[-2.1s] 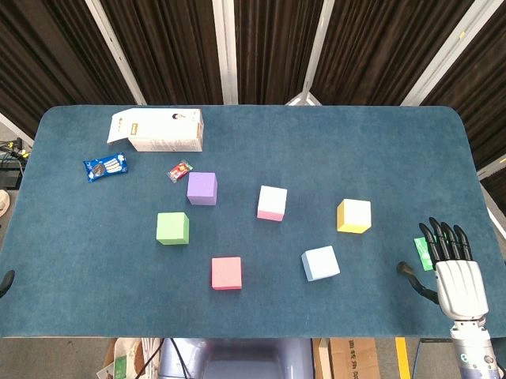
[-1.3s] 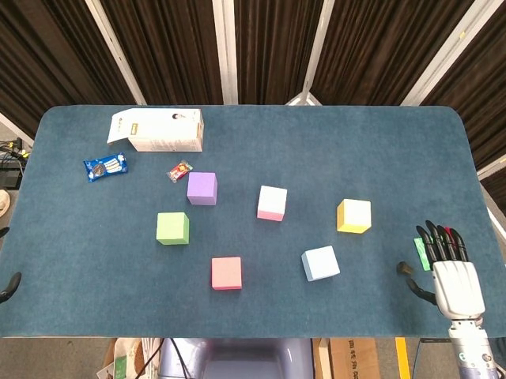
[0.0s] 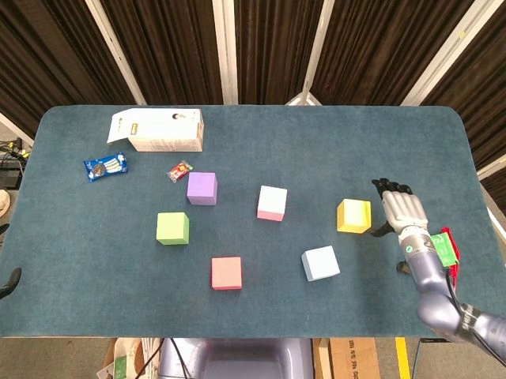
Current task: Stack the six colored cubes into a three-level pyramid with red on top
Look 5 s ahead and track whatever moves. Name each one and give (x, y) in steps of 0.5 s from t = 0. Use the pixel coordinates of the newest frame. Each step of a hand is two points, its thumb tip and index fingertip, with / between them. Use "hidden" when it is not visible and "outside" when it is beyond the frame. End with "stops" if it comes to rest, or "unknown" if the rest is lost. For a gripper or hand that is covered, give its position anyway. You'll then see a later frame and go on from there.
yellow cube: (353, 216) (353, 216) (353, 216) (353, 216) (353, 216) (350, 215) (332, 212) (312, 210) (307, 207) (305, 207) (302, 206)
left robot hand: (19, 268)/(9, 224) (25, 268)/(15, 224) (25, 267)/(15, 224) (26, 266)/(16, 223) (28, 266)/(19, 223) (27, 266)/(17, 223) (22, 264)/(11, 220) (20, 262)/(8, 220) (18, 261)/(5, 219) (15, 260)/(2, 218) (15, 260)/(1, 218)
right robot hand: (372, 233)/(373, 181) (363, 233)/(366, 185) (357, 231)/(360, 189) (354, 229)/(357, 193) (353, 227)/(355, 197) (348, 226)/(351, 197) (332, 224)/(335, 193) (312, 222)/(312, 192) (305, 219)/(307, 188) (303, 219)/(305, 188) (301, 217)/(302, 187)

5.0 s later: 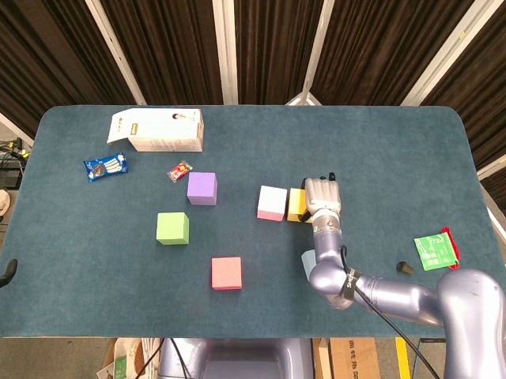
left robot hand: (15, 260)/(1, 218) (13, 259)/(0, 217) (13, 259)/(0, 217) (13, 259)/(0, 217) (13, 259)/(0, 217) (12, 259)/(0, 217) (14, 259)/(1, 216) (30, 259)/(15, 211) (68, 253)/(64, 200) (109, 228)/(111, 177) (149, 208)/(154, 159)
right robot hand: (300, 217)/(302, 187) (296, 218)/(300, 188) (295, 218)/(298, 187) (296, 218)/(299, 187) (296, 219)/(299, 186) (297, 222)/(299, 181) (309, 227)/(309, 176) (356, 228)/(364, 169) (404, 270)/(417, 209) (410, 284)/(421, 229) (412, 282)/(424, 226)

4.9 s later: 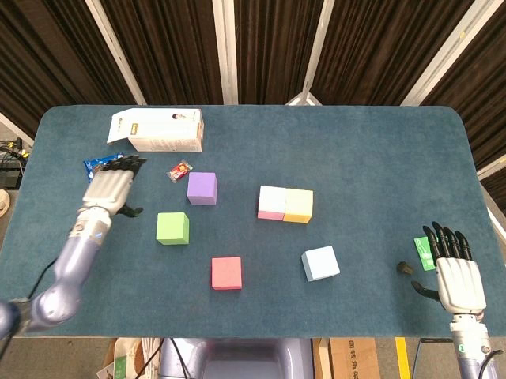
purple cube: (202, 189) (202, 189) (202, 189) (202, 189) (202, 189) (203, 189) (209, 189) (224, 190) (232, 193) (240, 197) (244, 198)
left robot hand: (142, 209)/(146, 159) (179, 202)/(184, 158) (191, 206)/(200, 164) (199, 204)/(207, 166) (201, 203)/(208, 169) (202, 202)/(208, 170) (207, 201)/(214, 169) (219, 203)/(228, 171) (228, 205)/(237, 174) (236, 209)/(245, 178) (242, 210)/(250, 179)

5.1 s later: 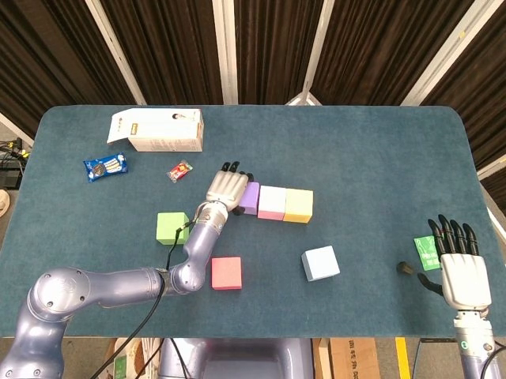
left robot hand: (243, 210)/(251, 178) (245, 212)/(253, 181) (244, 213)/(253, 182) (245, 213)/(255, 182) (246, 214)/(255, 182) (245, 214)/(256, 175) (239, 201)/(251, 153) (160, 205)/(162, 149) (70, 243)/(58, 188) (43, 265)/(25, 213) (44, 266)/(26, 214)
right robot hand: (418, 274)/(429, 220) (421, 274)/(434, 220) (422, 274)/(436, 220) (423, 274)/(438, 220) (424, 274)/(439, 220) (425, 274)/(440, 220) (425, 275)/(440, 221) (409, 283)/(416, 227) (380, 290)/(376, 233) (351, 289)/(339, 234) (333, 285)/(319, 235)

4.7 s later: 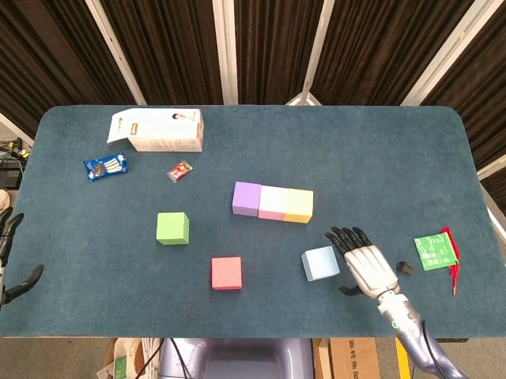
light blue cube: (320, 263) (320, 263) (320, 263) (321, 262) (322, 263) (322, 263) (322, 263) (323, 263) (325, 262) (332, 251) (321, 219)
left robot hand: (42, 266)/(23, 214) (46, 266)/(29, 214) (50, 265)/(34, 214) (53, 266)/(38, 216) (53, 266)/(39, 215) (53, 265)/(37, 214) (53, 264)/(36, 214) (52, 263)/(35, 213) (47, 262)/(30, 213) (40, 260)/(22, 211) (33, 255)/(11, 207)
right robot hand: (340, 288)/(326, 234) (328, 283)/(315, 236) (318, 278)/(307, 238) (322, 277)/(312, 241) (328, 280)/(314, 235) (328, 280)/(312, 235) (328, 280)/(312, 240) (327, 279)/(316, 246) (329, 277)/(320, 244) (336, 267)/(329, 233) (322, 235)/(320, 198)

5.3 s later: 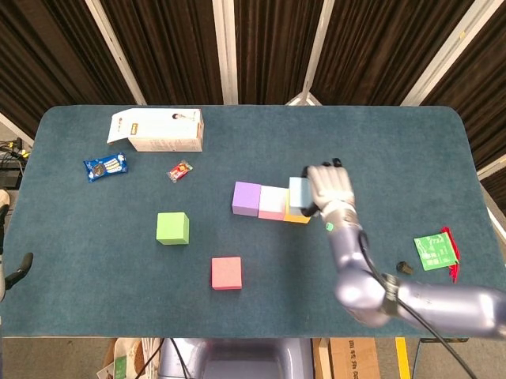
light blue cube: (304, 197) (284, 188) (283, 191) (285, 192) stops
right robot hand: (304, 212)/(304, 174) (283, 203)/(285, 167) (281, 204)/(283, 170) (283, 206)/(285, 172) (283, 207)/(285, 173) (283, 207)/(285, 173) (284, 207)/(285, 173) (284, 208)/(286, 174) stops

